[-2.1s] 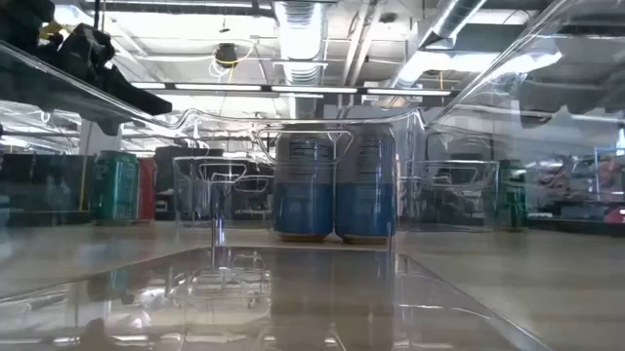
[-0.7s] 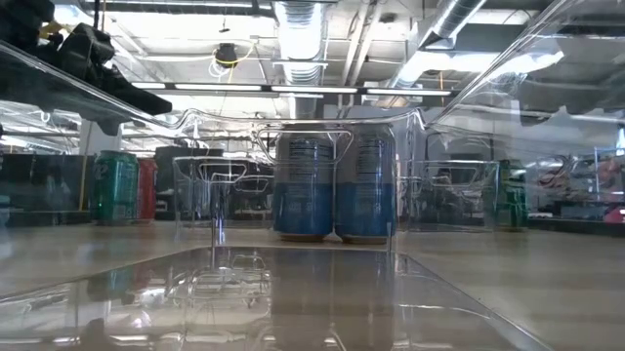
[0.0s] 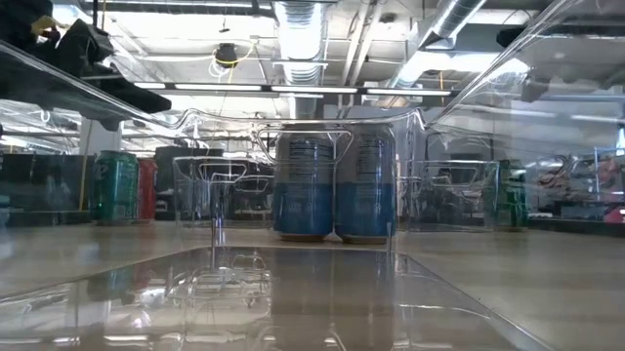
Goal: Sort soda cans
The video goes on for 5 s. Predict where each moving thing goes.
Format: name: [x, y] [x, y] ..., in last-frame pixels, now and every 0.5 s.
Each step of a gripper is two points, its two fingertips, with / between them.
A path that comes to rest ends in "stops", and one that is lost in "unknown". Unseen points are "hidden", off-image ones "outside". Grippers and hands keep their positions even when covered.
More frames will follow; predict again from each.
blue and silver soda can: hidden hidden hidden hidden hidden hidden hidden hidden [323, 105] [283, 121] [268, 155]
robot's left gripper: [169, 105]/[169, 105] [169, 99]/[169, 99] [170, 95]/[170, 93] [169, 90]/[170, 89] [164, 95]/[170, 97] [168, 101]/[173, 103] [168, 102]/[174, 105] [168, 105]/[173, 108] [166, 115]/[172, 117] stops
robot's right gripper: [498, 34]/[496, 37] [487, 18]/[481, 31] [420, 36]/[428, 55] [349, 84]/[364, 98] [324, 126]/[338, 133] [328, 159]/[340, 162] [325, 175]/[337, 180] [328, 173]/[336, 176] [320, 98]/[330, 103] [277, 93]/[288, 98] [256, 135]/[268, 138]

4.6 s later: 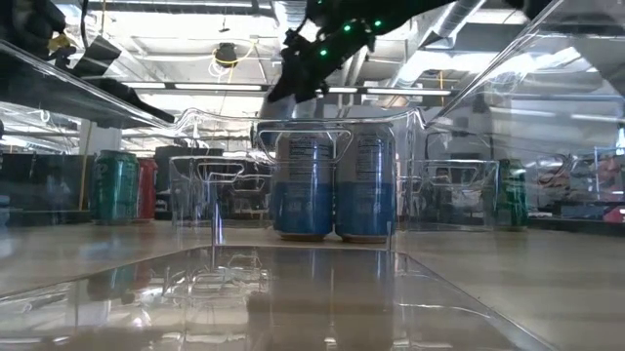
blue and silver soda can: [273, 125] [266, 162] [265, 172] [246, 184] [214, 202] [211, 203] [215, 203] [228, 204] [243, 204] [258, 204] [258, 204]
robot's left gripper: [166, 118]/[171, 120] [166, 119]/[171, 121] [166, 119]/[171, 121] [166, 120]/[171, 122] [165, 121]/[171, 121] [170, 136]/[175, 137] [174, 143]/[176, 142] [178, 134]/[177, 130] [177, 134]/[178, 129] [174, 151]/[176, 147] [175, 152]/[177, 148]
robot's right gripper: [268, 98]/[280, 103] [255, 142]/[267, 145] [256, 153]/[269, 158] [251, 149]/[268, 155] [248, 147]/[265, 153] [251, 157]/[264, 163] [258, 161]/[267, 167] [247, 126]/[256, 135] [231, 132]/[249, 147] [245, 147]/[265, 158] [267, 151]/[285, 160]

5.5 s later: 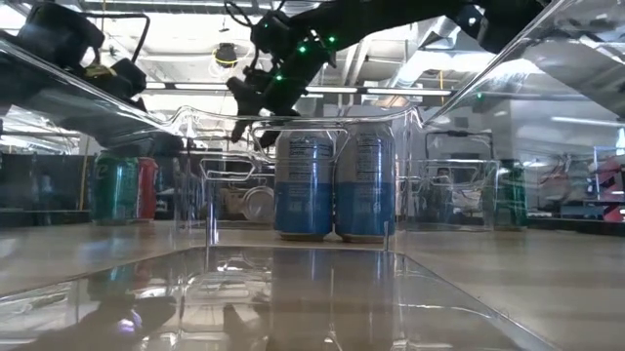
blue and silver soda can: [259, 204] [251, 203] [244, 203] [237, 203] [230, 202] [223, 202] [218, 202] [216, 202] [230, 203] [240, 204] [245, 205]
robot's left gripper: [180, 154]/[181, 148] [183, 147]/[177, 138] [191, 92]/[178, 78] [169, 112]/[163, 105] [157, 126]/[155, 120] [179, 97]/[179, 96] [202, 127]/[195, 130] [212, 168]/[198, 173] [216, 190]/[198, 195] [228, 190]/[202, 198] [254, 195]/[219, 207]
robot's right gripper: [234, 138]/[258, 146] [245, 150]/[273, 159] [230, 145]/[262, 158] [212, 155]/[245, 170] [224, 180]/[257, 195] [240, 102]/[267, 118] [326, 30]/[342, 45] [357, 28]/[367, 38] [372, 12]/[381, 23] [374, 9]/[383, 20] [374, 4]/[383, 17]

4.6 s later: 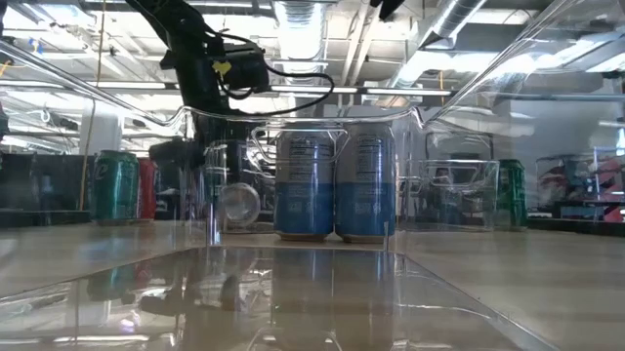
blue and silver soda can: [238, 204] [247, 205] [251, 206] [252, 206] [254, 206] [254, 203] [242, 144] [233, 97] [237, 95] [241, 92] [248, 85]
robot's left gripper: [234, 189]/[205, 198] [251, 203]/[215, 214] [241, 211]/[211, 219] [234, 207]/[209, 214] [227, 217]/[205, 222] [239, 193]/[226, 199] [251, 111]/[244, 114] [236, 95]/[226, 94] [238, 92]/[228, 91] [247, 88]/[238, 87] [252, 84]/[244, 82]
robot's right gripper: [374, 9]/[383, 20] [374, 4]/[383, 17] [370, 2]/[380, 15] outside/[378, 12] outside/[377, 11] outside/[370, 8] [365, 36]/[379, 41] [310, 70]/[325, 87] [262, 56]/[279, 77] [255, 65]/[276, 87] [258, 67]/[274, 85]

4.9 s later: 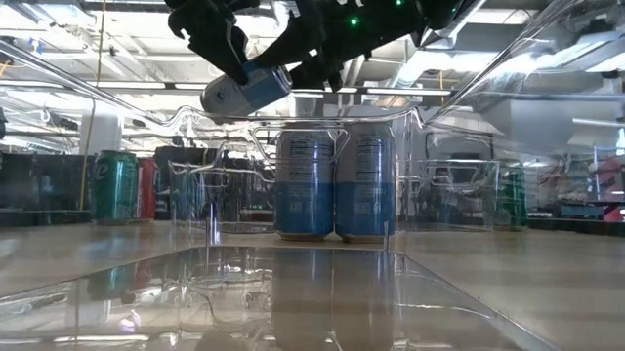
blue and silver soda can: [246, 91] [255, 61] [263, 38] hidden hidden hidden hidden [240, 26] [242, 110] [244, 172] [245, 184]
robot's left gripper: [252, 84]/[244, 82] [232, 46]/[222, 36] [210, 8]/outside outside outside outside outside [254, 11]/[252, 8] [253, 113]/[261, 113] [254, 175]/[264, 176] [254, 183]/[265, 185]
robot's right gripper: [257, 66]/[274, 86] [267, 53]/[276, 78] outside/[299, 21] outside outside outside outside/[291, 0] [296, 19]/[288, 65] outside/[300, 17] outside/[301, 20] outside/[301, 25]

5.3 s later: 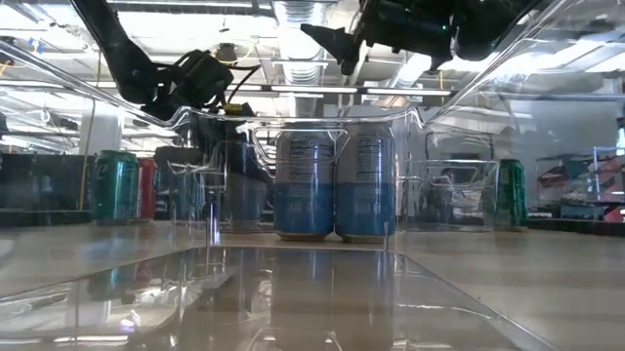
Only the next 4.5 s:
clear plastic bin: [310, 213] [310, 213] [310, 213] [311, 213] [313, 214] [317, 214] [324, 214] stops
robot's left gripper: [255, 178]/[268, 180] [236, 119]/[251, 120] [198, 79]/[212, 70] [193, 90]/[205, 83] [196, 88]/[208, 81] [198, 82]/[211, 74] [196, 86]/[209, 78] [196, 87]/[208, 80] stops
robot's right gripper: outside/[301, 27] [306, 72]/[322, 100] [285, 117]/[303, 134] [288, 152]/[306, 163] [295, 161]/[316, 169] [296, 163]/[315, 169] [307, 135]/[323, 143] [305, 116]/[319, 116] [291, 166]/[309, 167] [286, 148]/[305, 152]

